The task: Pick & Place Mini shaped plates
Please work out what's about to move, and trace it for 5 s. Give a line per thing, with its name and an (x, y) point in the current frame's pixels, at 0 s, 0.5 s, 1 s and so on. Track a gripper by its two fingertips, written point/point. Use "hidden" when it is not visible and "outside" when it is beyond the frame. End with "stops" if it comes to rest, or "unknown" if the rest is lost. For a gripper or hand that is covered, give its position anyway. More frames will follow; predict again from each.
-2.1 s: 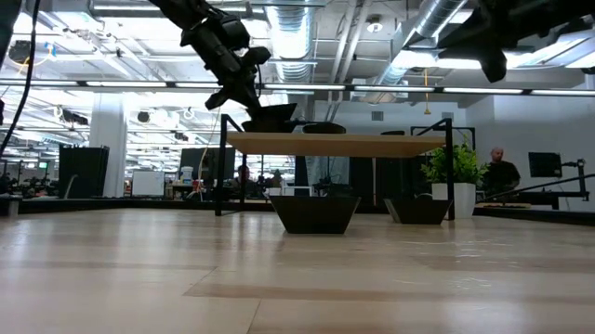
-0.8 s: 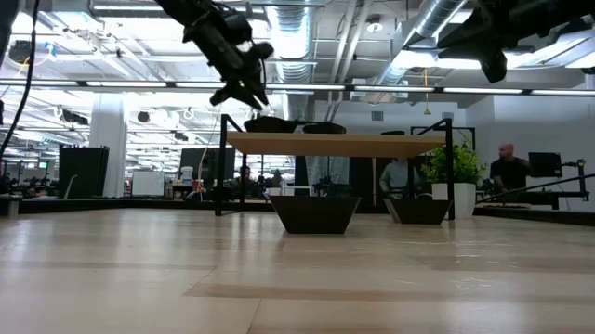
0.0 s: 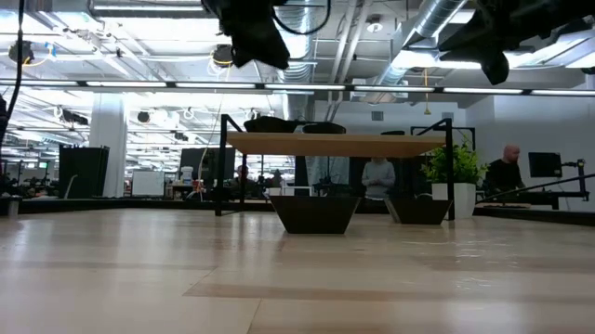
black square mini dish: (314, 214) (314, 214) (314, 214) (314, 214) (314, 214) (316, 214) (316, 214) (316, 214) (320, 214) (320, 214) (330, 134)
robot's left gripper: (285, 67)/(286, 58) (319, 130)/(321, 124) (318, 177)/(319, 172) (316, 182)/(318, 178) (308, 195)/(310, 192) (307, 195)/(309, 192) (304, 202)/(306, 200) (305, 209)/(307, 207) (311, 209)/(312, 207) (312, 206)/(313, 205) (318, 174)/(318, 173)
robot's right gripper: (435, 51)/(436, 59) (438, 59)/(439, 67) (439, 60)/(440, 68) (441, 63)/(442, 71) stops

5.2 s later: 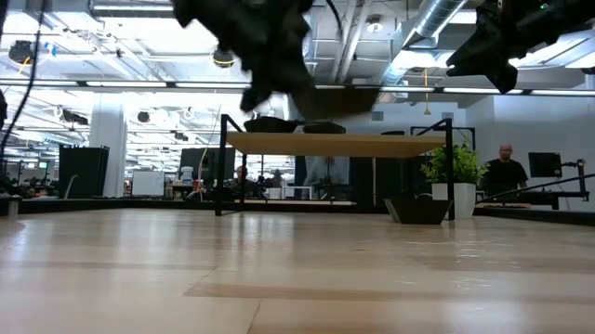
black square mini dish: (335, 102) (285, 54) (279, 80) (274, 102) (275, 110) (276, 117) (276, 119) (275, 121) (271, 124) stops
robot's left gripper: (320, 108)/(320, 107) (268, 55)/(268, 55) (274, 85)/(274, 84) (261, 99)/(261, 99) (263, 116)/(263, 116) (264, 115)/(264, 114) (263, 117)/(263, 117) (261, 119)/(261, 119) (259, 121)/(262, 118) (270, 74)/(276, 65) (288, 91)/(294, 82)

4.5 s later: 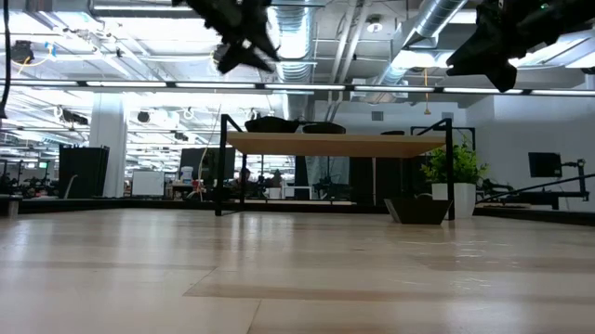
black square mini dish: (418, 211) (418, 211) (418, 211) (418, 211) (418, 211) (418, 211) (415, 211) (406, 211) stops
robot's left gripper: (270, 74)/(276, 65) (288, 91)/(294, 82) (291, 116)/(296, 106) (242, 87)/(245, 77) (214, 78)/(215, 68) stops
robot's right gripper: (442, 67)/(443, 74) (442, 65)/(443, 73) (445, 94)/(446, 102) (459, 159)/(463, 164) (441, 182)/(450, 186) (432, 187)/(443, 191) (431, 196)/(442, 201) (431, 196)/(441, 200) (427, 194)/(438, 198) (424, 208)/(435, 212) (418, 219)/(425, 222)

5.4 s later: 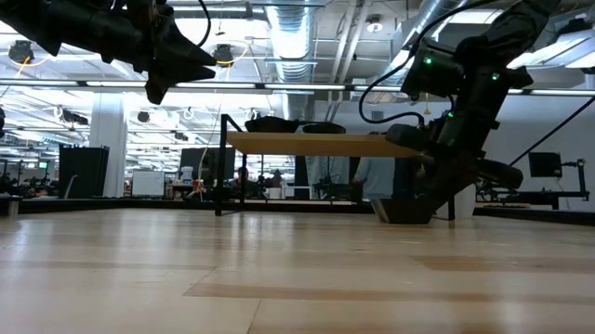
black square mini dish: (404, 211) (387, 193) (333, 106) (326, 52) (309, 57) (292, 63) (283, 57) (276, 48) (269, 41) (267, 38) (263, 39)
robot's left gripper: (215, 74)/(216, 64) (215, 72)/(215, 62) (216, 64)/(215, 52) (225, 47)/(225, 34) (246, 19)/(246, 5) (253, 29)/(256, 20) (251, 41)/(255, 34) (248, 44)/(253, 38) (249, 45)/(253, 40) (252, 43)/(252, 42) (250, 47)/(250, 47)
robot's right gripper: (423, 213)/(423, 214) (407, 195)/(407, 195) (351, 116)/(351, 116) (340, 61)/(340, 61) (337, 41)/(337, 41) (310, 64)/(310, 64) (295, 48)/(296, 48) (288, 41)/(288, 41) (284, 35)/(284, 35) (280, 31)/(281, 31) (299, 2)/(305, 5)

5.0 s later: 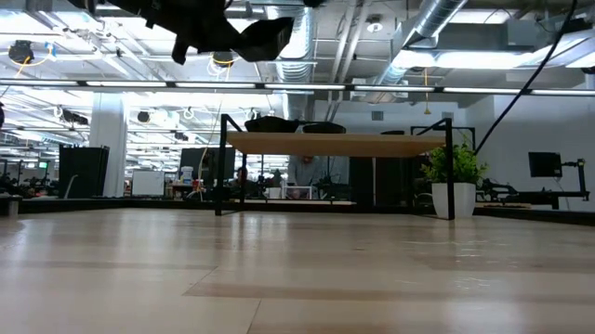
black square mini dish: (263, 39) (275, 59) (276, 91) (276, 110) (271, 118) (272, 117) (271, 123) stops
robot's left gripper: (250, 47)/(250, 47) (265, 57)/(265, 57) (268, 102)/(268, 102) (262, 109)/(262, 109) (257, 119)/(258, 119) (259, 119)/(259, 119) (259, 122)/(262, 118) (256, 113)/(262, 107) (237, 53)/(241, 43) outside (176, 24)/(166, 6)
robot's right gripper: (299, 2)/(305, 5) (366, 59)/(370, 61) (390, 61)/(393, 66) (409, 41)/(412, 50) (403, 49)/(406, 58) (398, 43)/(401, 53) (398, 43)/(401, 53) (398, 43)/(401, 53) (412, 39)/(415, 48) (440, 21)/(440, 37) (460, 44)/(460, 62)

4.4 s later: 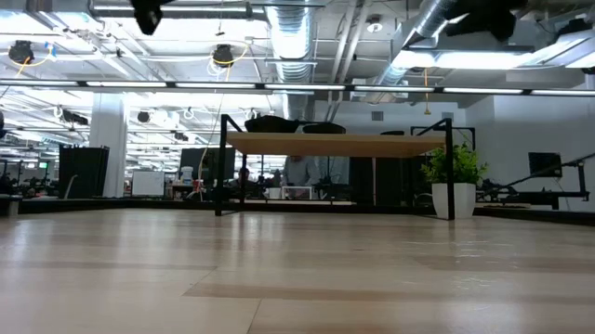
robot's left gripper: outside (182, 28)/(173, 11) (156, 51)/(144, 35) (154, 70)/(141, 57) (152, 66)/(140, 52) stops
robot's right gripper: (441, 18)/(442, 32) (451, 50)/(452, 66) (486, 56)/(482, 77) (479, 84)/(475, 104) (484, 84)/(478, 103) (485, 94)/(479, 114) stops

